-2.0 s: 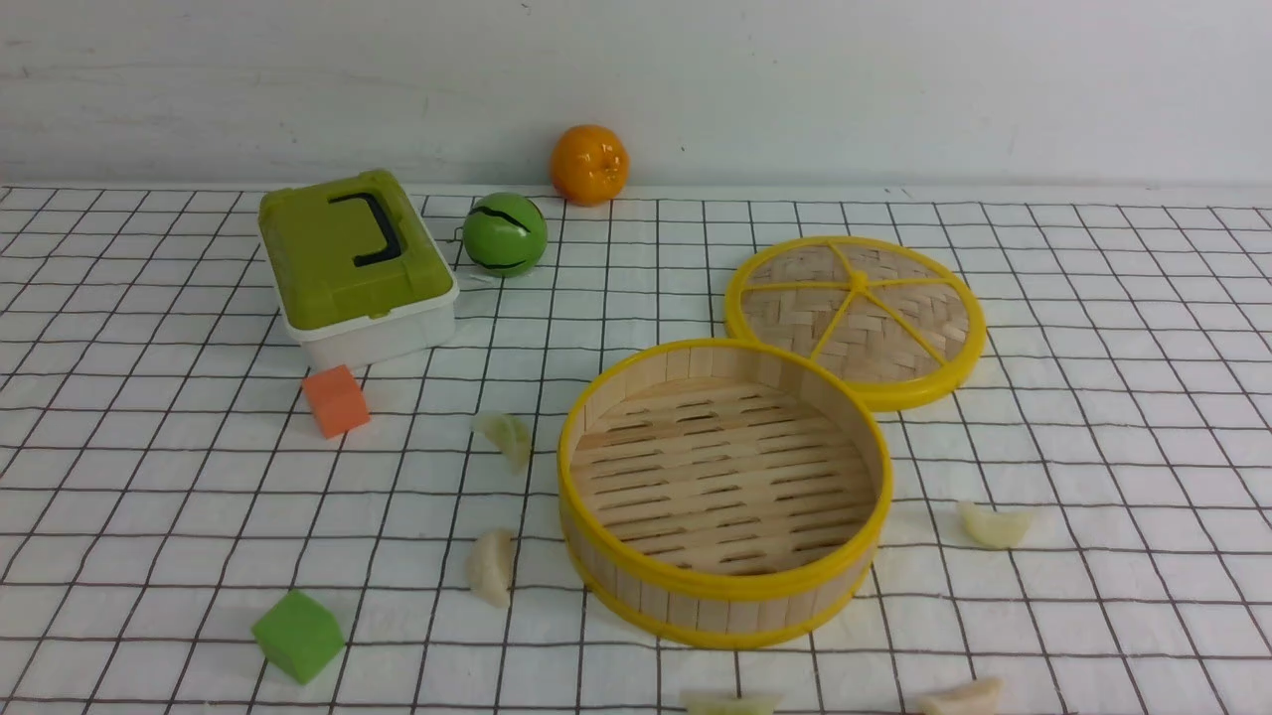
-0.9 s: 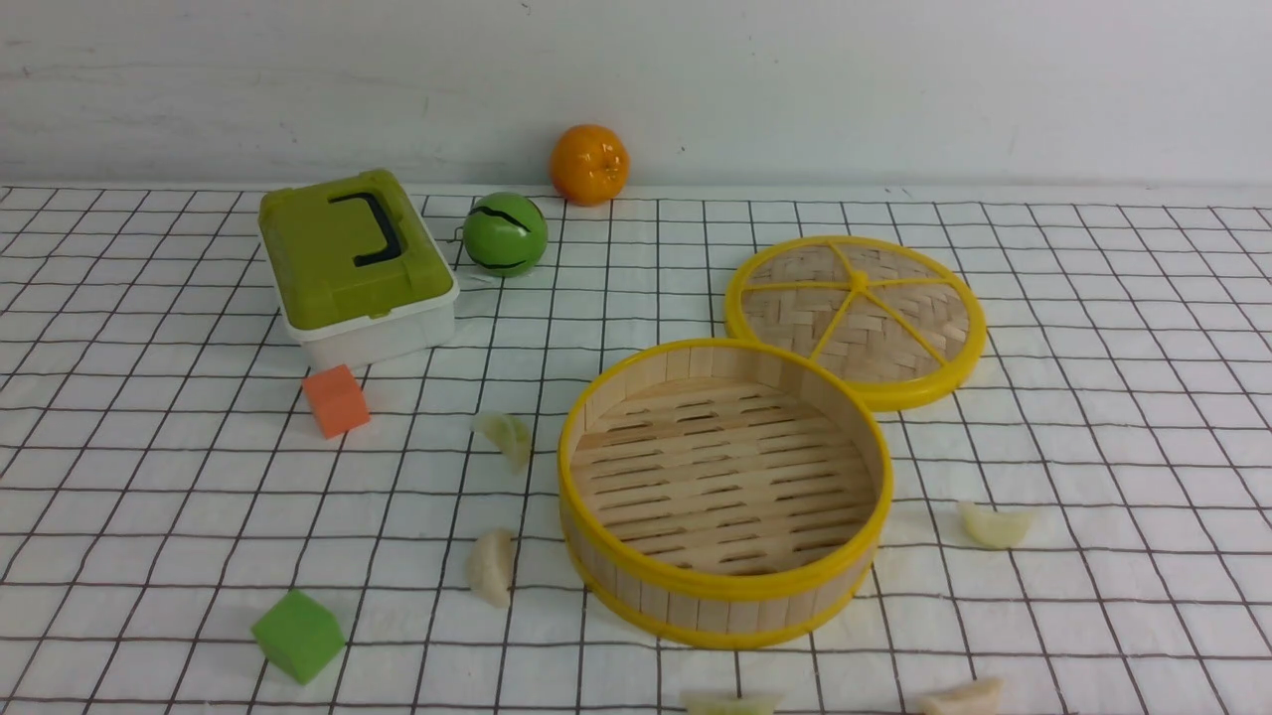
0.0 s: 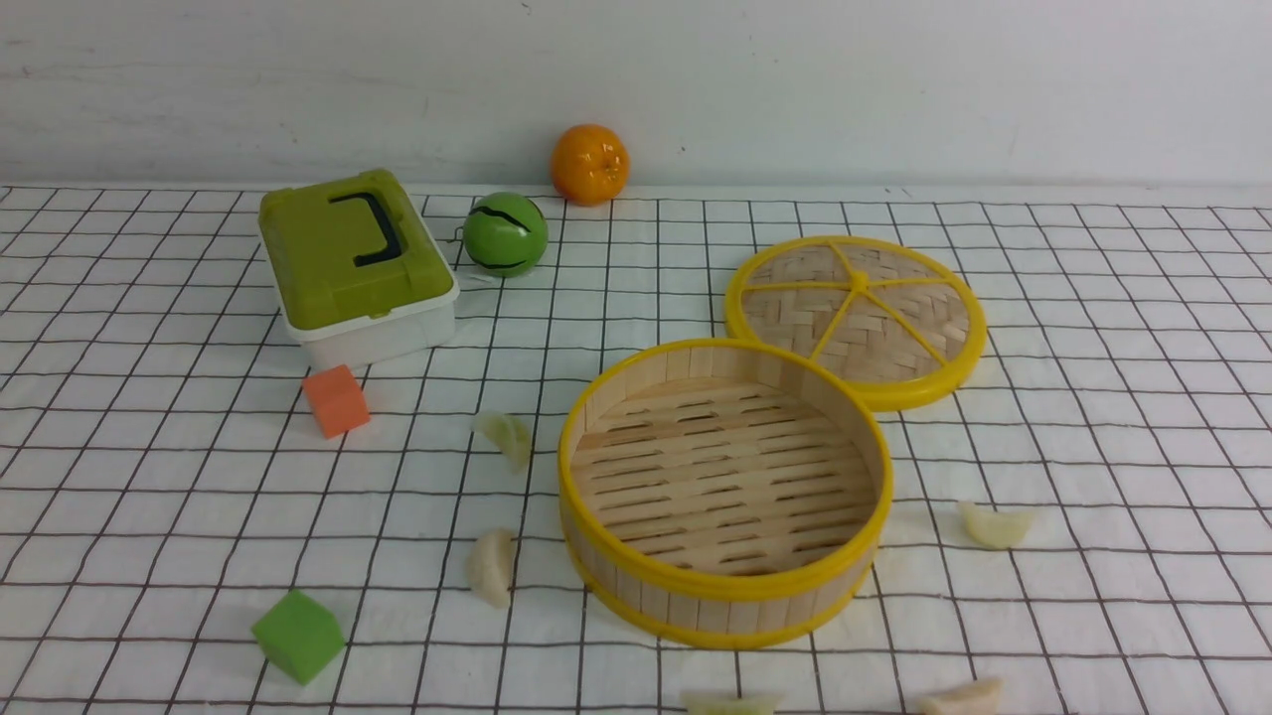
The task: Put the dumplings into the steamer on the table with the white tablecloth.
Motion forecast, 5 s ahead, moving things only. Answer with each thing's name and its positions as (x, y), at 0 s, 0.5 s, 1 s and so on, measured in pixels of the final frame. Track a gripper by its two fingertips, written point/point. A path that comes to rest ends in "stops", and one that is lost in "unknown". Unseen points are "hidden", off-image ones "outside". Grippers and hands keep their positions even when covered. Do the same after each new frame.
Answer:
pale green dumpling: (507, 439) (507, 439) (507, 439) (507, 439) (507, 439) (507, 439) (541, 380) (584, 307) (767, 419) (755, 459) (757, 453)
robot's left gripper: outside outside/(44, 692) outside outside (268, 447)/(305, 449) (457, 422)/(543, 409) (477, 449)/(543, 432) (528, 333)/(559, 330) (760, 406)/(793, 409) (746, 462)/(786, 467) (669, 321)/(746, 338)
robot's right gripper: outside outside outside outside (1226, 654)/(1227, 652) outside outside outside outside outside outside

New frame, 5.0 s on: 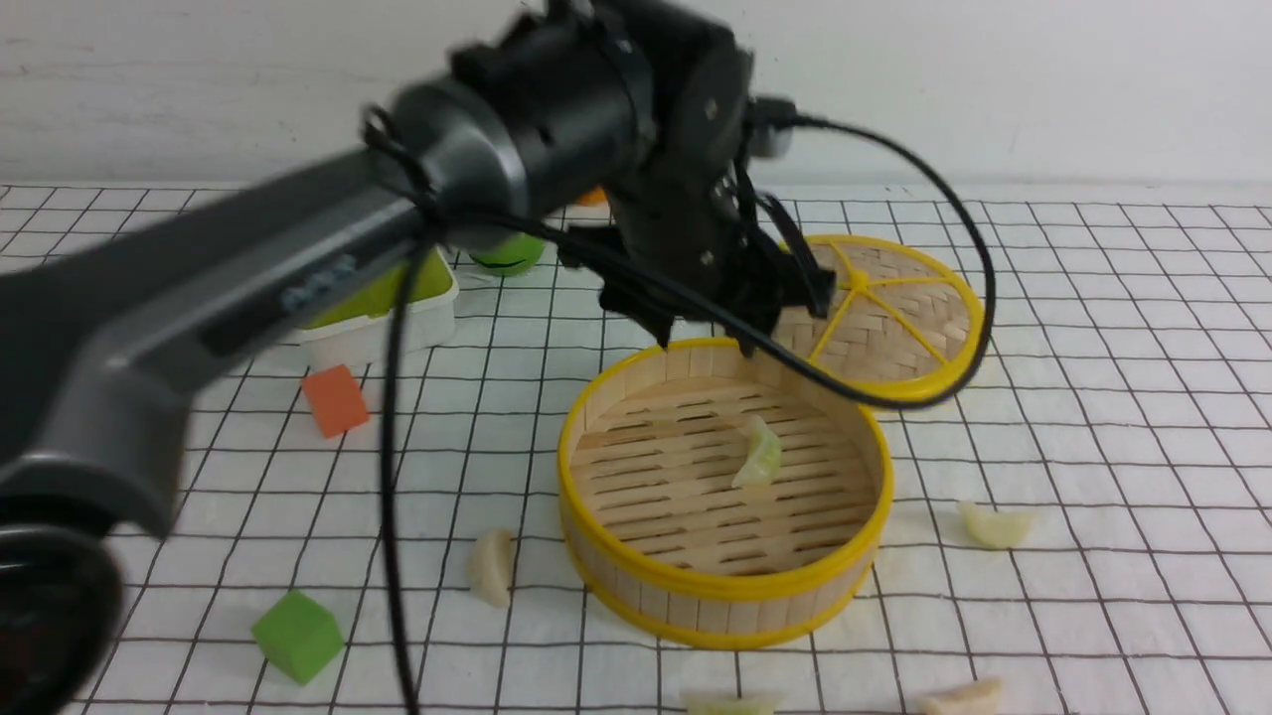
white dumpling: (493, 566) (493, 566) hidden (493, 566) (524, 530) (601, 441) (682, 435) (694, 469) (700, 467) hidden hidden
robot's left gripper: (669, 321)/(746, 338) (368, 396)/(467, 410) (470, 598)/(558, 591) (420, 556)/(496, 541) (479, 561)/(530, 552) (507, 356)/(555, 353) (669, 423)/(711, 423) (674, 454)/(729, 456) (650, 331)/(737, 362) (689, 689)/outside (720, 703)/outside
robot's right gripper: outside (1257, 661)/(1268, 649) (1248, 670)/(1259, 657) outside outside outside (1258, 698)/outside (1270, 696)/outside outside outside outside

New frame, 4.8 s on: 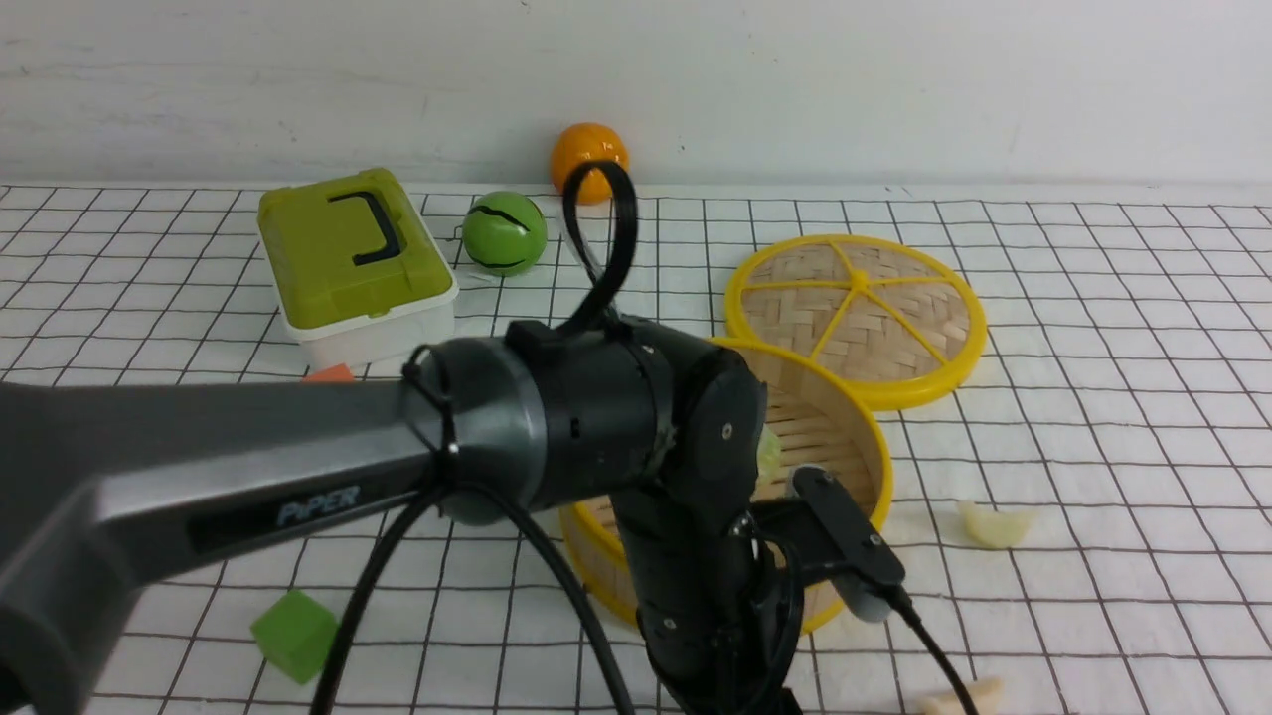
pale green dumpling: hidden hidden hidden (648, 399) (638, 455) (652, 459) stops
white dumpling: (960, 699) (960, 699) (960, 699) (960, 699) (960, 699) (960, 699) (960, 699) (960, 699) hidden hidden (735, 523)
robot's left gripper: (717, 701)/outside (742, 688)/outside (743, 666)/(766, 710) (635, 383)/(682, 390) (618, 448)/(657, 449) (595, 419)/(666, 423) (365, 484)/(405, 493) (280, 702)/(286, 703) (290, 711)/(296, 713) (288, 711)/(294, 712) outside
robot's right gripper: outside outside outside outside outside outside outside/(1189, 707) outside/(978, 623) outside/(931, 686) (895, 598)/(901, 558) (693, 523)/(717, 499)

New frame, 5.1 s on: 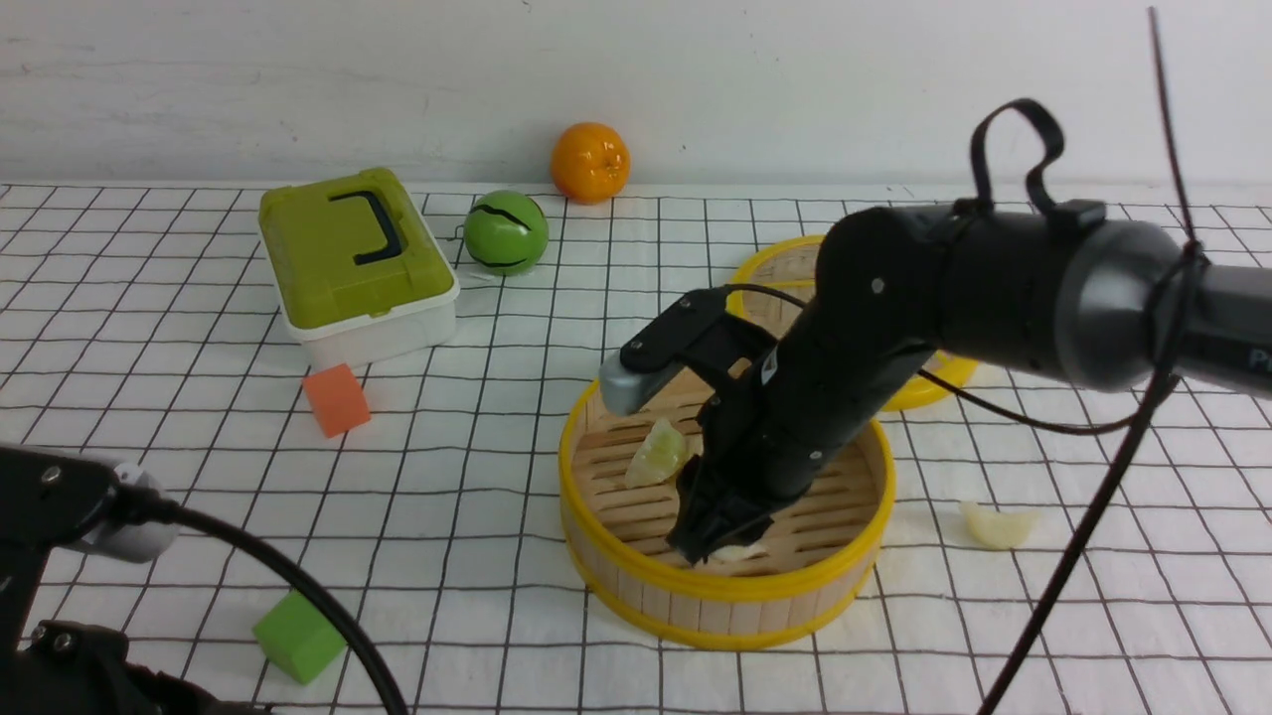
white dumpling: (725, 542) hidden (702, 518) stops
pale green dumpling: (996, 526) (996, 526) (996, 526) (1007, 528) (922, 463) (828, 465) (783, 532) (767, 544) stops
robot's right gripper: (688, 541)/(710, 516) (699, 535)/(752, 485) (971, 471)/(1017, 431) (963, 556)/(982, 510) (961, 454)/(975, 431) (754, 510)/(769, 487) (746, 486)/(797, 440) (859, 422)/(859, 421) (1028, 293)/(1030, 292) outside outside

